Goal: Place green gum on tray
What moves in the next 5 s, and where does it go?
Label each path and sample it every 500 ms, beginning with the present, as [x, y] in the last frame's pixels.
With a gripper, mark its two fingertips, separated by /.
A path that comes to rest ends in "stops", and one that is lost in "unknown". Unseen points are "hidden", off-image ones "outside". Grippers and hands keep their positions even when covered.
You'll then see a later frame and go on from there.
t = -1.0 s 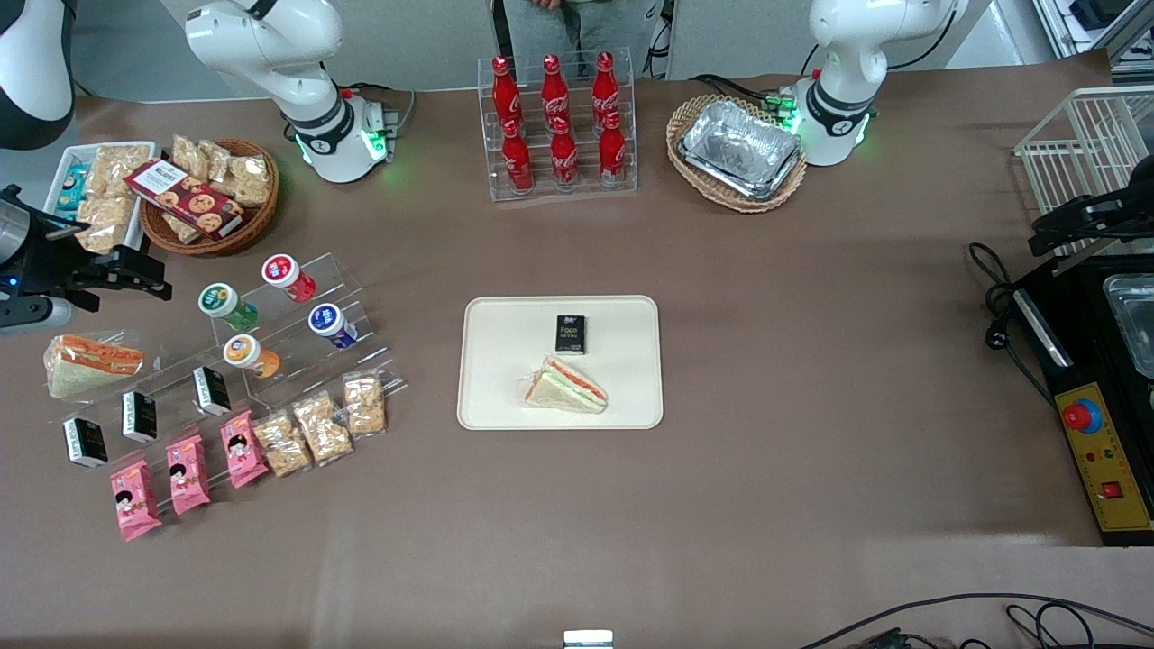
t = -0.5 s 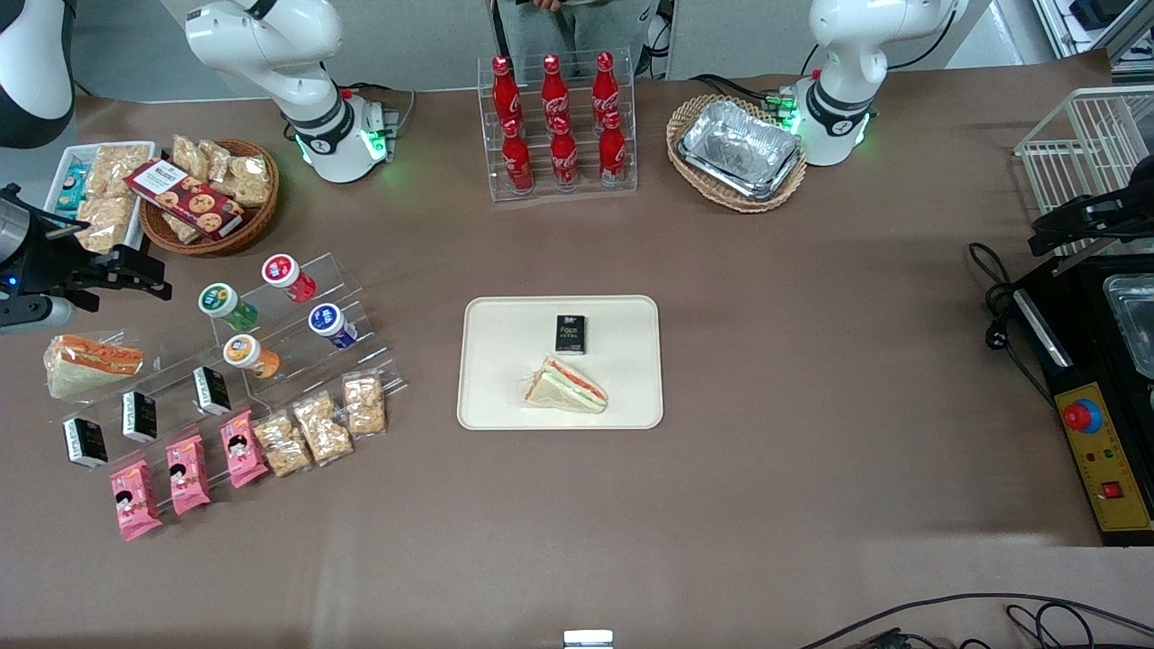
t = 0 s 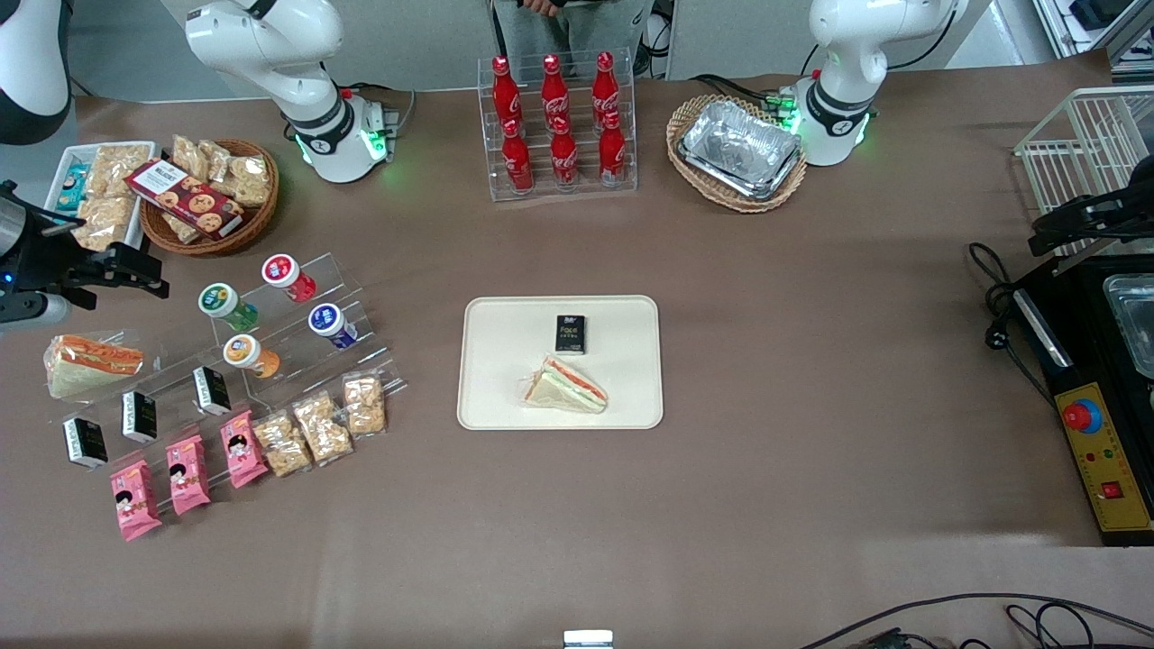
green gum bottle: [227, 306] [227, 306] [227, 306] [227, 306] [227, 306] [227, 306] [227, 306] [227, 306] [226, 308] [198, 293] [206, 258]
gripper: [101, 302]/[167, 291] [108, 263]/[169, 253] [120, 251]/[179, 241] [153, 278]/[209, 268] [179, 306]/[232, 298] [187, 313]/[238, 305] [187, 314]/[238, 306] [193, 314]/[238, 308] [202, 315]/[234, 310] [179, 305]/[212, 299] [135, 256]/[174, 247]

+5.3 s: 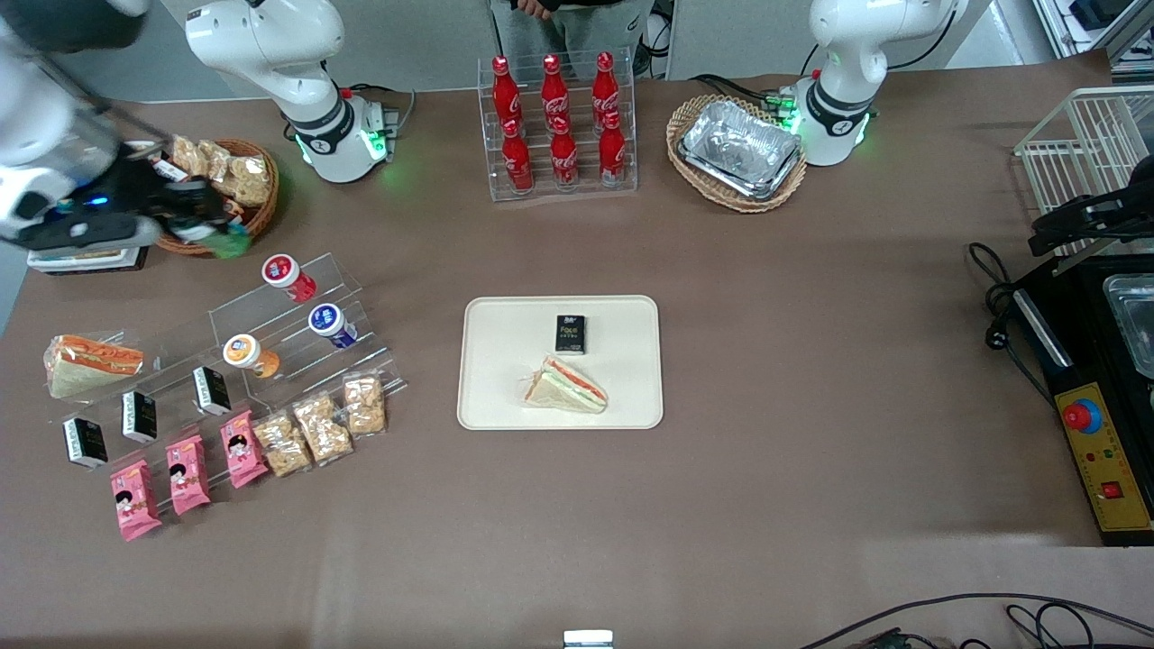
green gum bottle: [224, 236] [371, 235] [458, 291] [491, 325] [497, 331] stops
gripper: [190, 234]/[229, 228] [341, 226]/[379, 227] [440, 288]/[473, 290] [471, 325]/[501, 327] [474, 332]/[503, 333] [475, 333]/[504, 335] [473, 332]/[506, 335] [467, 332]/[509, 336] [464, 331]/[510, 337] [432, 316]/[482, 325] [362, 299]/[419, 306]

